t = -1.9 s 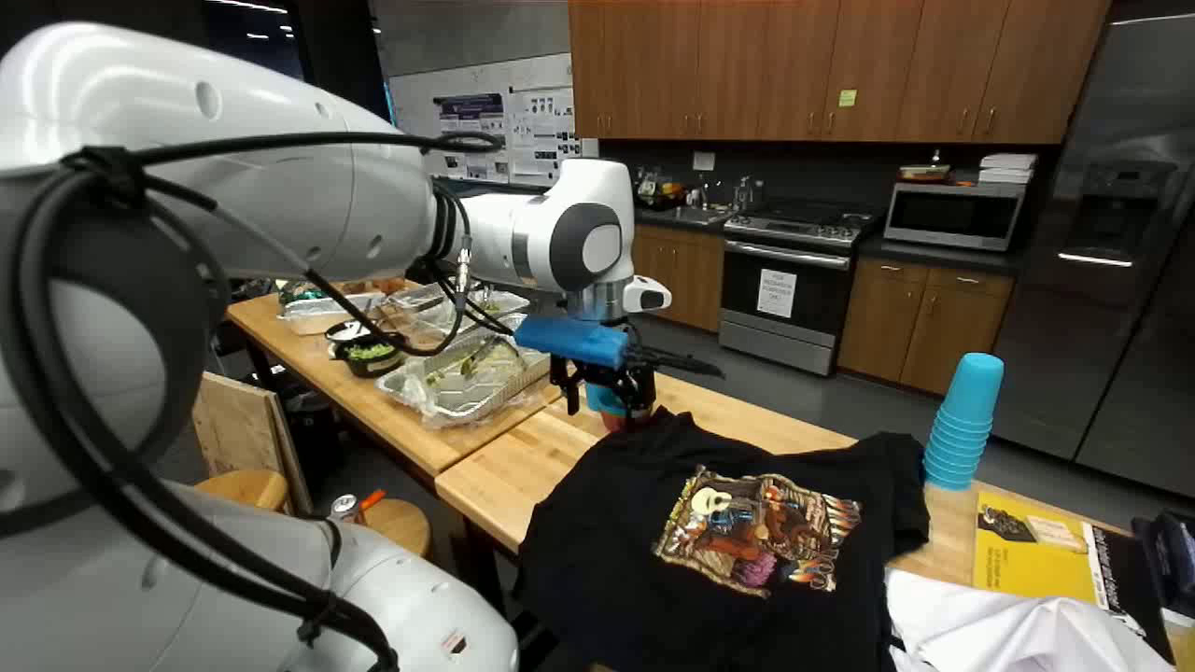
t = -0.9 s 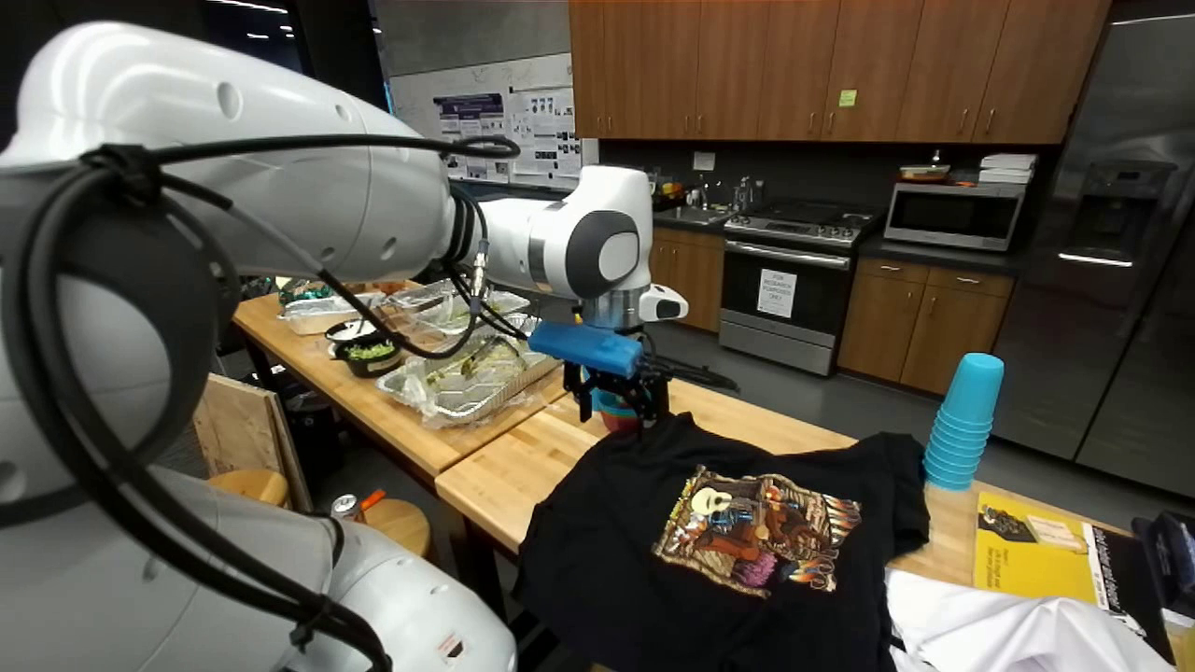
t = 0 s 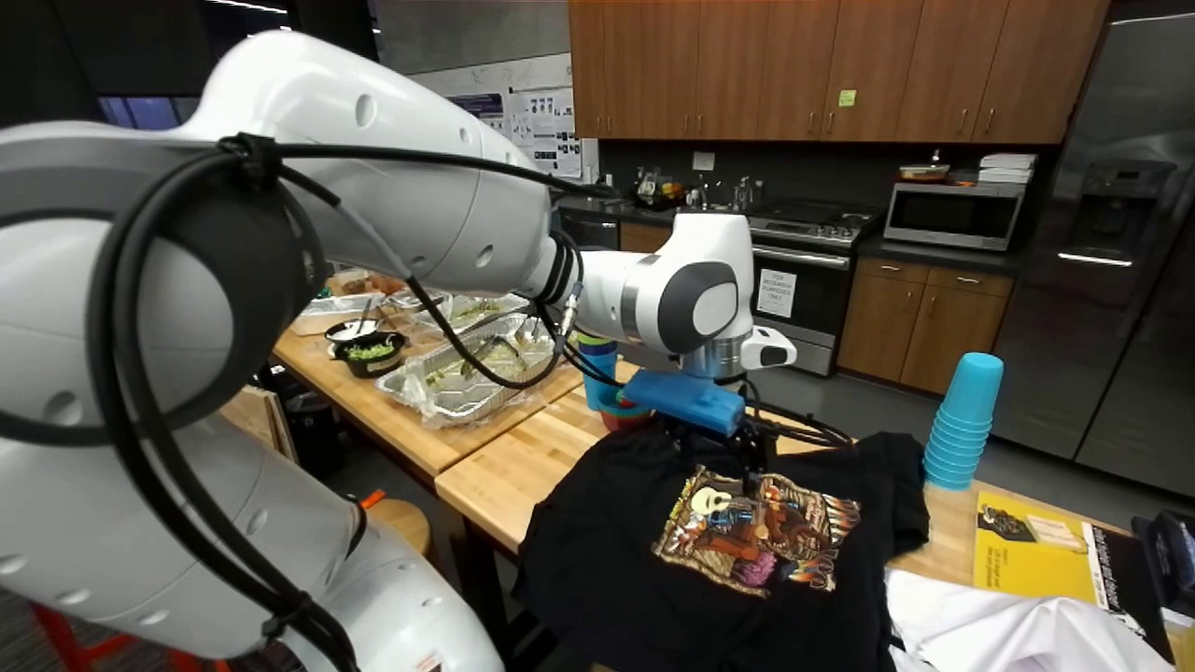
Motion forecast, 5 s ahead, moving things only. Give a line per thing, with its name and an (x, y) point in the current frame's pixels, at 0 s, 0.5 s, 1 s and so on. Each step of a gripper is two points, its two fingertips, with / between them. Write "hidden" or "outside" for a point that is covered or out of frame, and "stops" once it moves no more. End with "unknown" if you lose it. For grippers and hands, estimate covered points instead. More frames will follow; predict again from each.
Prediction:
gripper: (749, 493)/(691, 469) (827, 555)/(756, 532) (924, 632)/(832, 607) (877, 647)/(803, 593) (882, 648)/(811, 589) (888, 664)/(815, 608) (892, 663)/(818, 609) outside/(836, 622) outside/(866, 647) outside outside

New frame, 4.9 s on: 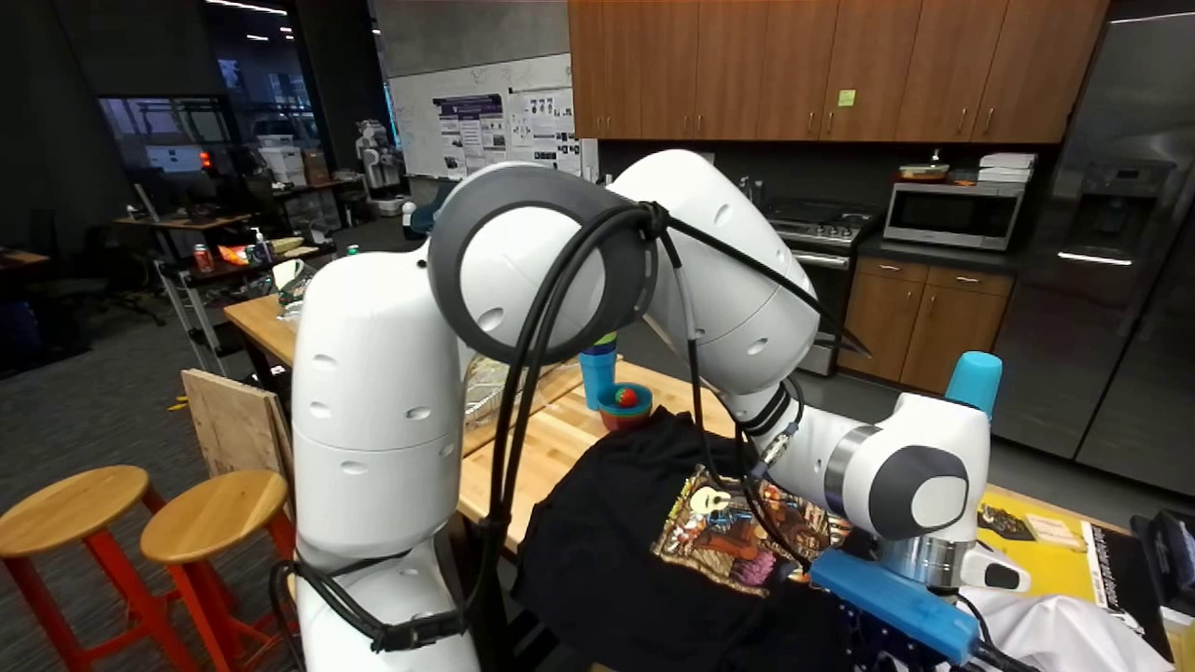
black printed t-shirt: (719, 545) (719, 545) (719, 545) (718, 545) (716, 545) (712, 543) (710, 524) (722, 505) (736, 508) (741, 521) (741, 521)
gripper: outside outside outside outside (832, 630)/(831, 629) (797, 528)/(796, 527) (805, 445)/(805, 444) (860, 412)/(861, 412) (896, 403)/(897, 403) (899, 412)/(908, 402) (901, 447)/(906, 414)

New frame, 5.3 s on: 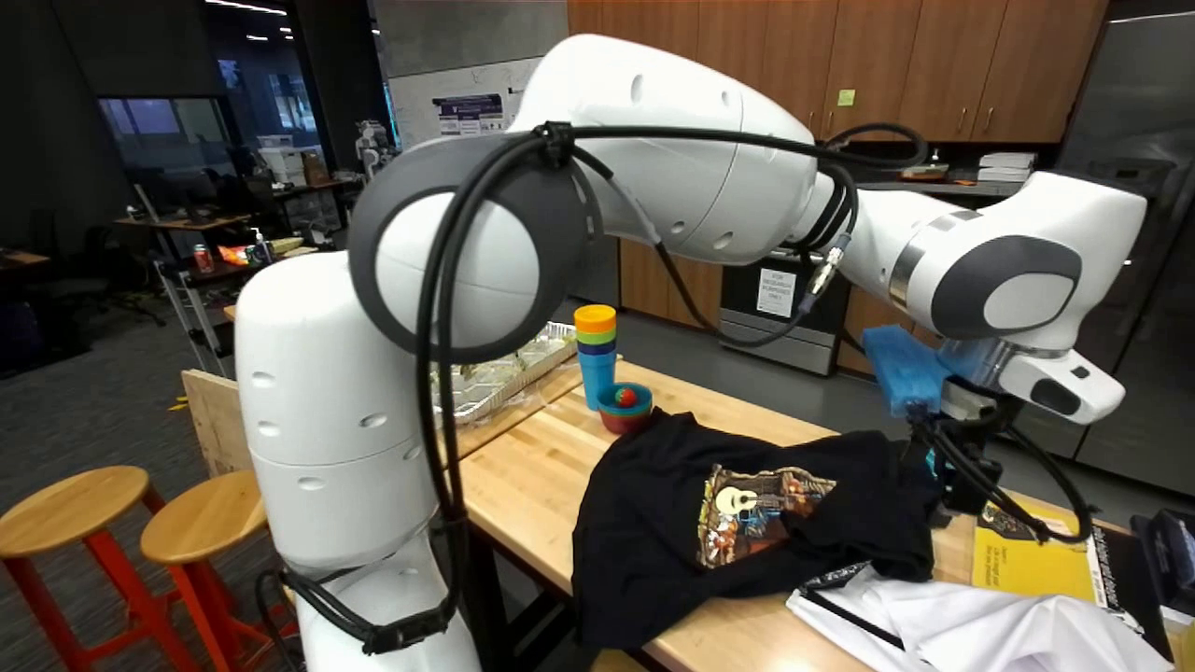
gripper: (933, 522)/(910, 468) (930, 619)/(882, 550) (862, 605)/(837, 537) (829, 566)/(809, 502) (846, 548)/(828, 486) (871, 574)/(854, 511) (872, 570)/(864, 540) (872, 536)/(871, 533) (870, 459)/(869, 456) (847, 398)/(847, 396) (858, 365)/(858, 362)

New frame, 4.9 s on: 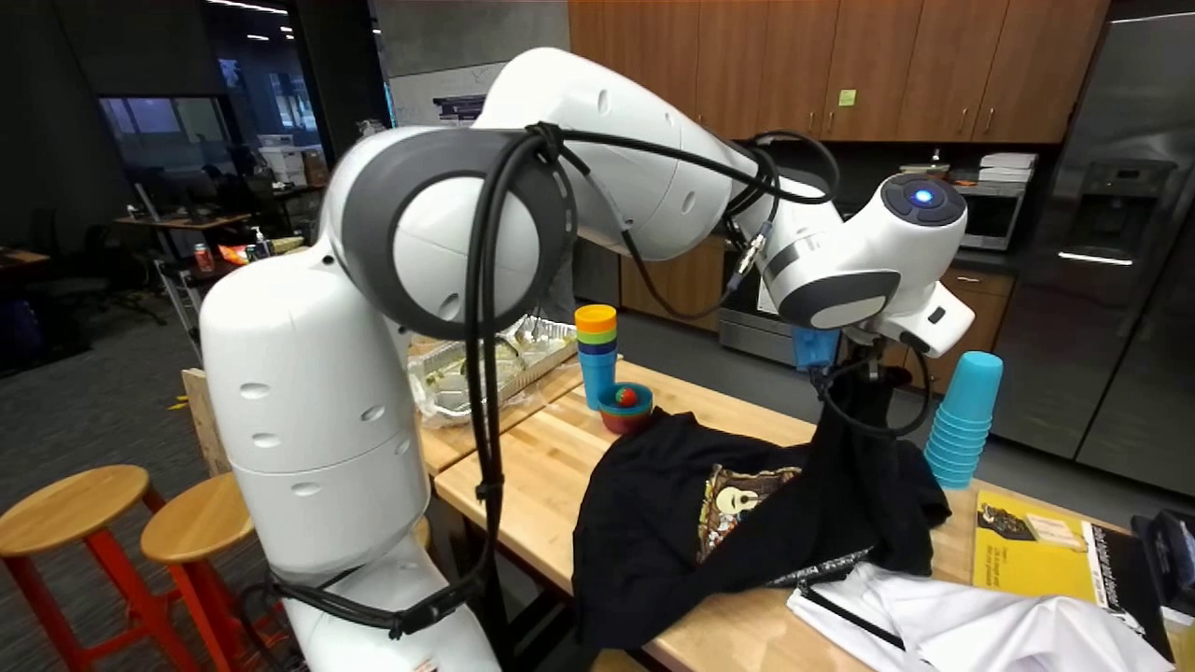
gripper: (852, 370)/(852, 368) (878, 356)/(878, 353) (884, 372)/(884, 369) (872, 393)/(871, 391) (868, 400)/(866, 385) (868, 423)/(859, 388) (908, 492)/(869, 450) (899, 627)/(828, 577) (882, 655)/(806, 605) (870, 645)/(797, 596) (828, 611)/(758, 572)

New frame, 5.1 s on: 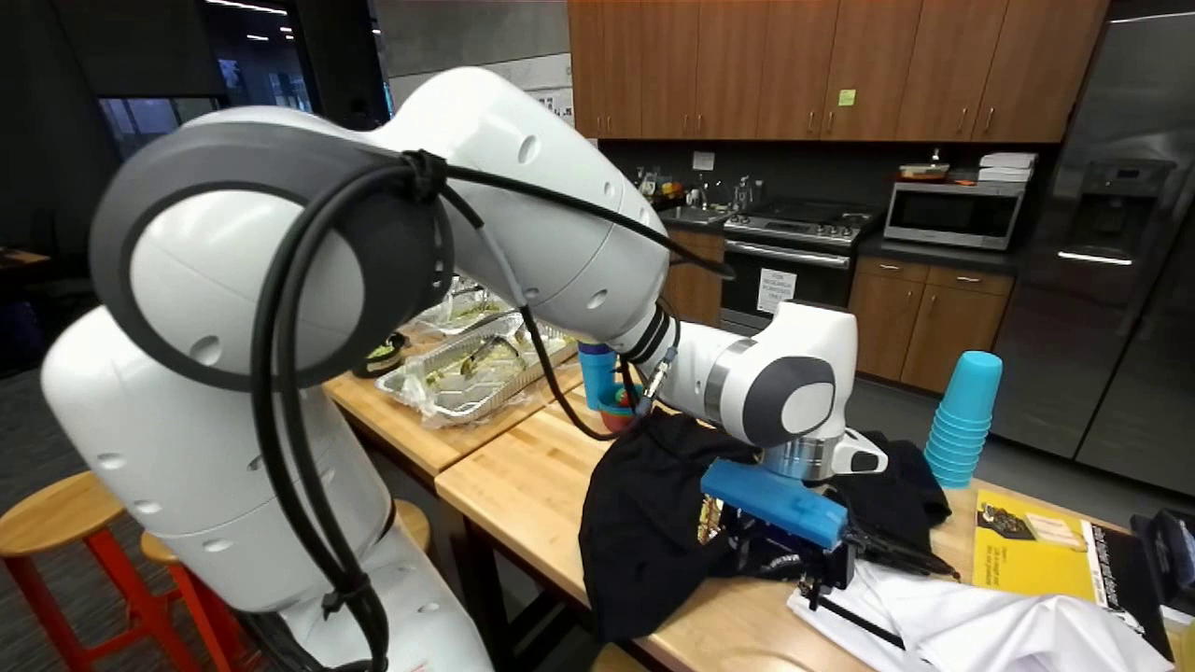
gripper: (816, 607)/(746, 570) (750, 591)/(690, 552) (735, 589)/(678, 551) (723, 590)/(671, 549) (721, 590)/(671, 550) (714, 583)/(679, 556) (694, 569)/(689, 565) (687, 552)/(684, 549) (682, 531)/(680, 529) (680, 496)/(677, 493) (678, 469)/(676, 466)

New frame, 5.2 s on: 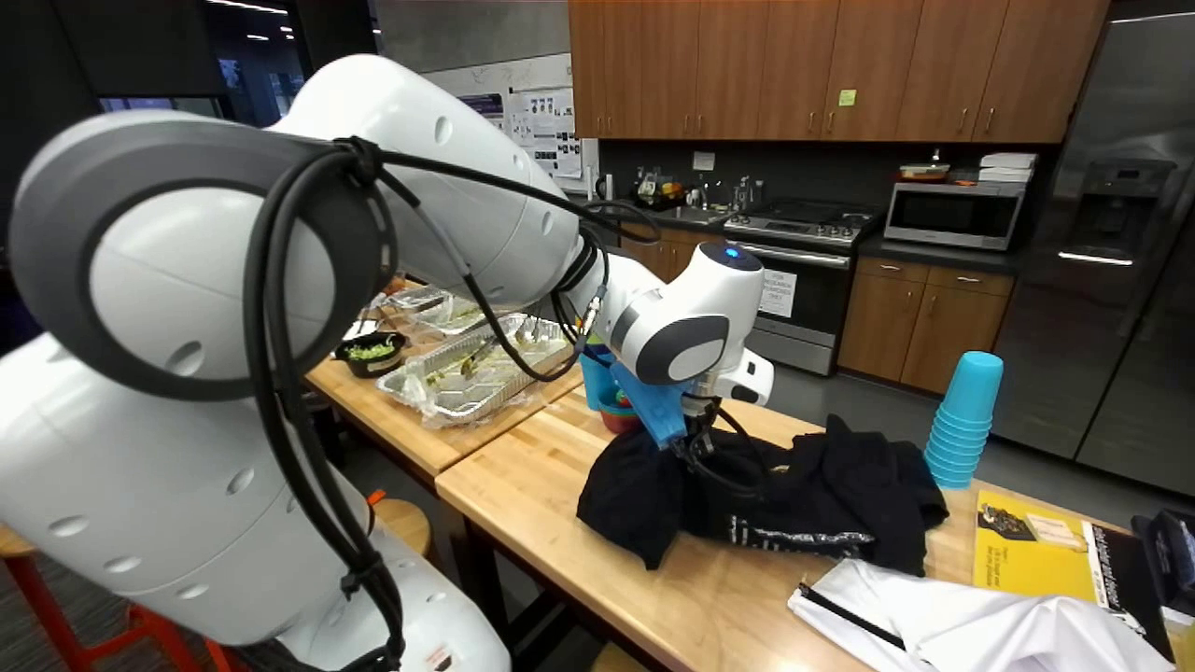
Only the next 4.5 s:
gripper: (677, 461)/(676, 458) (673, 443)/(672, 441) (667, 429)/(665, 426) (671, 425)/(670, 423) (666, 423)/(665, 421) (664, 427)/(662, 424) (672, 436)/(659, 420) (690, 430)/(665, 407) (716, 469)/(675, 445) (710, 524)/(656, 498)

